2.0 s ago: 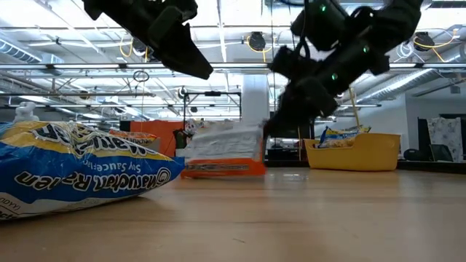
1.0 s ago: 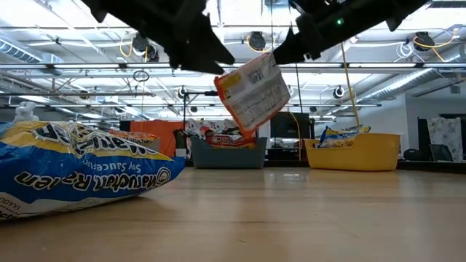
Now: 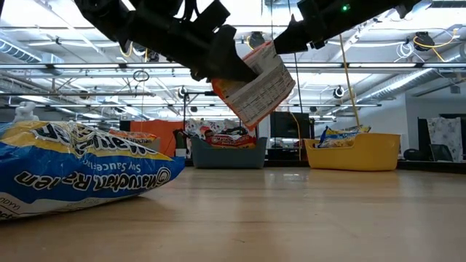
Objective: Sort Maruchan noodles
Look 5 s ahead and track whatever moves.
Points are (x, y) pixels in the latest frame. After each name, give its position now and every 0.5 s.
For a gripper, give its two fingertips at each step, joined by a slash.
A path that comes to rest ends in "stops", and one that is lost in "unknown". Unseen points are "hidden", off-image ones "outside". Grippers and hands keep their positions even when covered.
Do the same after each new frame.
orange Maruchan noodle packet: (254, 84) (254, 85) (254, 86) (253, 87) (238, 79) (187, 79) (142, 91) (122, 101) (117, 109) (116, 116) (116, 123)
robot's left gripper: (250, 81)/(257, 80) (250, 82)/(256, 81) (250, 83)/(255, 82) (249, 86)/(254, 86) (242, 82)/(247, 82) (187, 74)/(191, 76) (140, 84)/(145, 89) (118, 96)/(123, 101) (117, 104)/(122, 109) (108, 117)/(113, 122) (103, 129)/(112, 136)
robot's right gripper: (267, 52)/(267, 52) (267, 52)/(267, 52) (267, 52)/(267, 52) (267, 52)/(268, 52) (272, 47)/(272, 47) (299, 10)/(300, 11) outside outside outside stops

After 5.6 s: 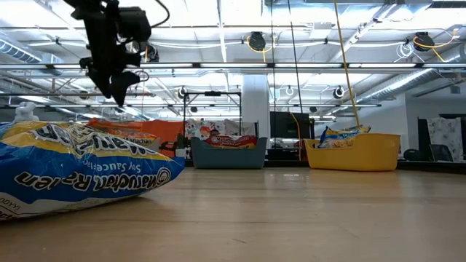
blue and yellow Maruchan soy sauce noodle packet: (74, 169) (74, 169) (74, 169) (74, 169) (74, 169) (74, 169) (91, 148) (132, 94) (174, 41) (227, 18) (234, 12)
robot's left gripper: (110, 99)/(121, 106) (139, 71)/(143, 60) (143, 24)/outside outside outside outside outside outside outside outside outside
robot's right gripper: outside outside outside (163, 32)/(169, 48) (174, 123)/(177, 120) (173, 153)/(176, 149) (179, 171)/(179, 170) (178, 98)/(178, 98) outside outside outside

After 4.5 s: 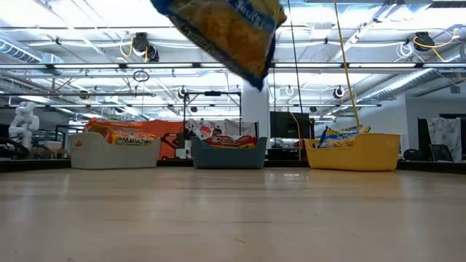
blue and yellow Maruchan soy sauce noodle packet: (227, 18) (234, 12) (230, 16) (224, 20) (220, 19) (227, 2) (236, 0) (246, 0) (249, 0) (252, 0) (260, 11)
robot's left gripper: outside outside (213, 7)/outside (207, 28)/(211, 3) (207, 25)/(208, 15) outside outside outside outside outside outside
robot's right gripper: outside outside outside outside outside outside outside outside outside outside (274, 8)/(274, 14)

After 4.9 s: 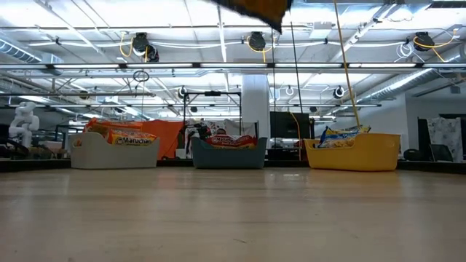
blue and yellow Maruchan soy sauce noodle packet: (255, 0) (282, 55) (318, 85) (337, 104) (349, 115) (351, 121) (347, 128) stops
robot's left gripper: outside (159, 4)/outside (174, 24)/(177, 14) (181, 45)/(185, 40) (183, 48)/(186, 43) (181, 50)/(185, 45) (179, 51)/(182, 48) (135, 36)/(136, 30) (109, 25)/(107, 21) (126, 52)/(125, 48) (126, 79)/(125, 75)
robot's right gripper: outside (296, 62)/(299, 61) (336, 90)/(339, 88) (359, 111)/(361, 108) (363, 113)/(366, 110) (365, 111)/(371, 108) (339, 93)/(348, 92) (309, 54)/(311, 56) (307, 52)/(307, 53) (315, 63)/(315, 63) (327, 83)/(327, 83)

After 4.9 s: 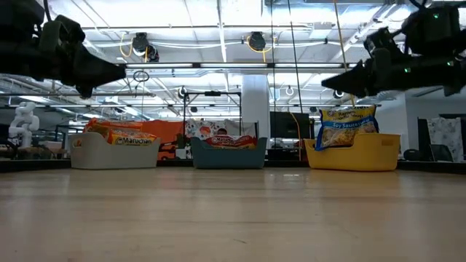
robot's left gripper: (127, 76)/(125, 73) (124, 85)/(122, 82) (122, 94)/(120, 91) (122, 93)/(120, 90) (123, 91)/(121, 87) (123, 87)/(122, 84) (123, 88)/(122, 84) (124, 82)/(122, 78) (120, 85)/(117, 81) (114, 63)/(110, 59) (108, 59)/(102, 55)
robot's right gripper: (323, 79)/(323, 79) (330, 75)/(330, 75) (341, 71)/(341, 71) (349, 69)/(348, 69) (352, 79)/(352, 79) (357, 80)/(357, 80) (369, 70)/(369, 71) stops

